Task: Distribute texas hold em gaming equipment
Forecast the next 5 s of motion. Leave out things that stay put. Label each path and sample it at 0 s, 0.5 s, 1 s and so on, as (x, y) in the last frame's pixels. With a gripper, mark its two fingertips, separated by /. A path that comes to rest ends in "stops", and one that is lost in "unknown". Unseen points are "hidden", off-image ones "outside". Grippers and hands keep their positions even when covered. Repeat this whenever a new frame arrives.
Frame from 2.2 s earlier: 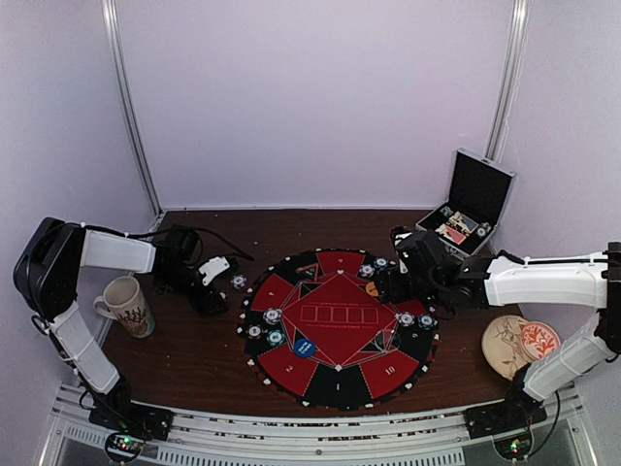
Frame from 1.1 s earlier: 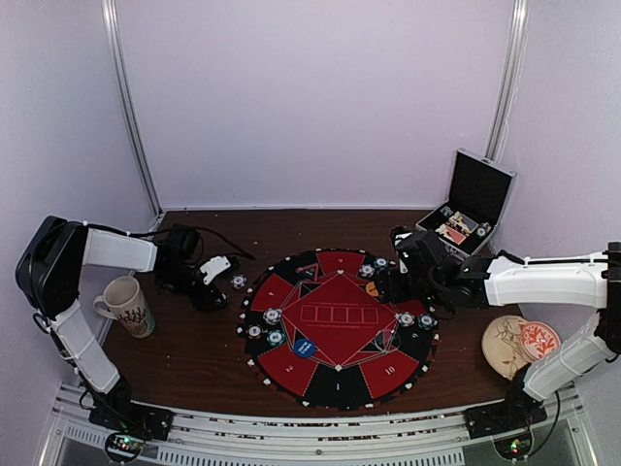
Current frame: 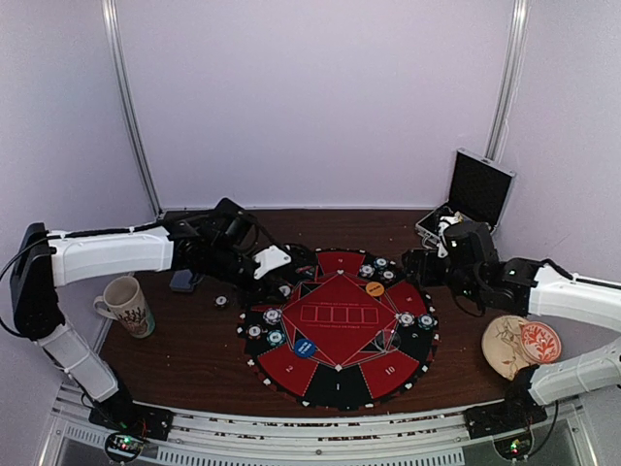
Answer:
black and white poker chip stack: (284, 290) (367, 311) (409, 329) (414, 337) (414, 341) stops
left gripper: (280, 298)/(290, 288) (363, 318)/(372, 308) (405, 336)/(414, 326) (410, 344)/(419, 334) (410, 347)/(419, 338) (409, 349)/(420, 338) (384, 328)/(397, 316) (306, 278)/(316, 269) (201, 252)/(211, 244) (184, 265)/(195, 257) (186, 279)/(198, 270)
right gripper: (403, 257)/(408, 279) (450, 240)/(446, 261) (471, 230)/(464, 252) (473, 228)/(466, 251) (474, 228)/(467, 250) (474, 227)/(468, 249) (470, 230)/(464, 252) (459, 237)/(452, 259) (445, 241)/(441, 265) stops

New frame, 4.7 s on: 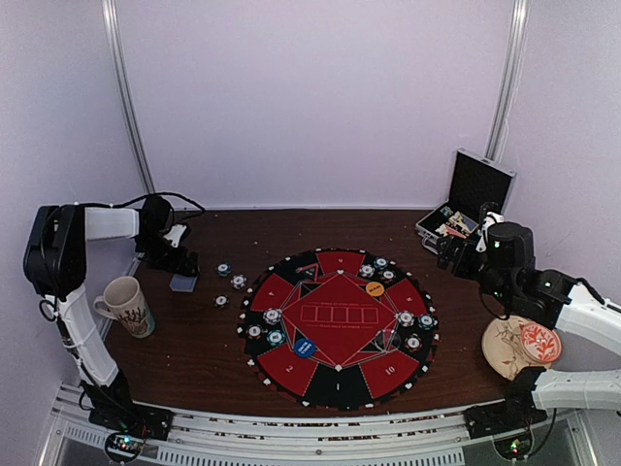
blue-backed card deck: (184, 278) (184, 278) (185, 278) (187, 278) (189, 276) (192, 274) (197, 276) (209, 283) (218, 292) (222, 301) (223, 303)
left gripper: (185, 276)/(197, 268) (187, 282)/(198, 272) (190, 285)/(200, 274) (192, 284)/(201, 273) (193, 283)/(200, 272) (193, 281)/(200, 272) (197, 284)/(203, 276) (206, 293)/(212, 285) (214, 300)/(219, 292) (217, 309)/(222, 301) (219, 312)/(223, 304)
right gripper: (441, 241)/(439, 266) (441, 241)/(439, 266) (441, 241)/(439, 266) (418, 243)/(417, 267) (358, 250)/(359, 269) (297, 256)/(301, 271) (248, 260)/(256, 273) (224, 263)/(235, 276) (218, 278)/(232, 290) (218, 286)/(233, 295) (221, 290)/(235, 298)

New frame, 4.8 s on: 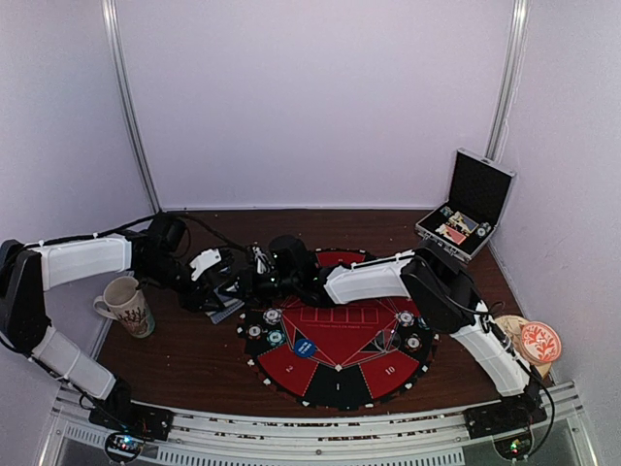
blue-backed card deck: (222, 304) (226, 303) (230, 301) (234, 299) (240, 298) (244, 296) (246, 297) (246, 298) (245, 300) stops
left gripper: (217, 312)/(222, 304) (222, 314)/(225, 304) (227, 316)/(228, 305) (233, 317)/(233, 304) (237, 314)/(236, 302) (241, 312)/(240, 299) (242, 312)/(240, 300) (242, 313)/(240, 301) (242, 315)/(240, 303) stops
right gripper: (219, 290)/(234, 298) (224, 290)/(238, 299) (229, 289)/(241, 299) (233, 289)/(246, 301) (237, 289)/(249, 301) (241, 288)/(252, 301) (243, 290)/(254, 302) (244, 291)/(255, 302) (244, 295)/(255, 303) (244, 298)/(254, 305) (250, 297)/(257, 304)

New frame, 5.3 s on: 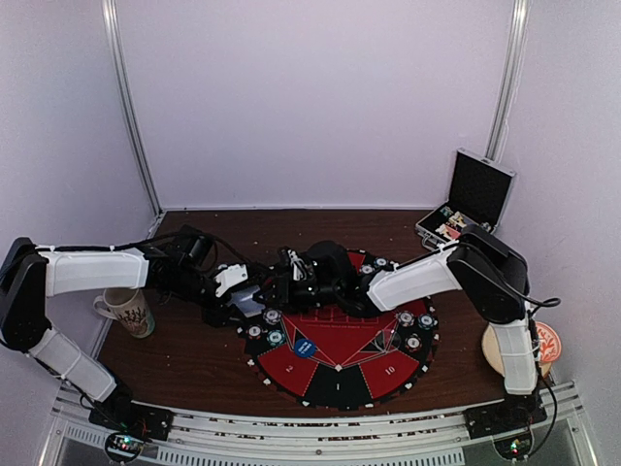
blue-backed playing card: (248, 301) (249, 301) (250, 301) (255, 299) (273, 306) (299, 330) (293, 356) (286, 360) (281, 369) stops
right gripper: (253, 296)/(259, 304) (255, 298)/(259, 303) (256, 297)/(260, 302) (263, 295)/(265, 299) (283, 302)/(285, 306) (311, 326)/(313, 329) (303, 350)/(305, 354) (296, 355)/(298, 359) (290, 362)/(292, 367) (284, 351)/(287, 358) (268, 319)/(274, 329)

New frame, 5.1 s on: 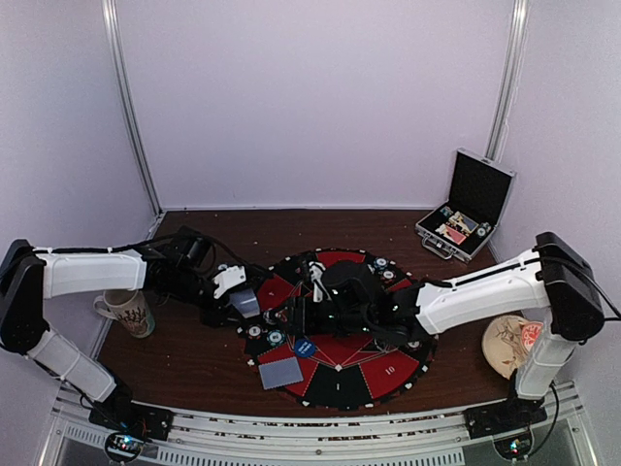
blue-backed playing card: hidden hidden hidden hidden (244, 304) (246, 303) (246, 303) (257, 301) (289, 293) (325, 285) (397, 276)
right gripper: (265, 313)/(271, 323) (255, 307)/(261, 318) (240, 304)/(251, 315) (241, 303)/(251, 313) (247, 302)/(254, 310) (254, 299)/(258, 305) (253, 298)/(257, 304) (264, 299)/(266, 303) (296, 291)/(298, 295) (334, 282)/(336, 286) (405, 275)/(406, 279)

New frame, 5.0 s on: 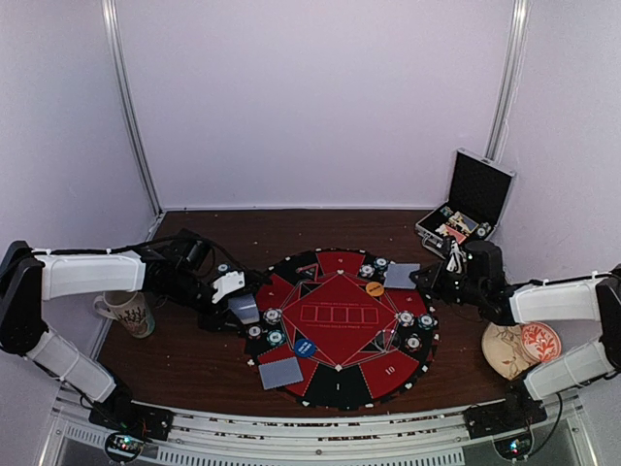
blue-backed playing card: (402, 276) (410, 295) (407, 292) (406, 292) (405, 293) hidden hidden hidden hidden hidden hidden
right gripper: (409, 275)/(411, 279) (417, 293)/(419, 297) (413, 290)/(415, 294) (413, 286)/(417, 293) (420, 274)/(425, 285) (356, 282)/(361, 293) (290, 290)/(295, 301) (253, 298)/(261, 309) (240, 304)/(252, 315) (242, 305)/(252, 315) (254, 302)/(258, 307)

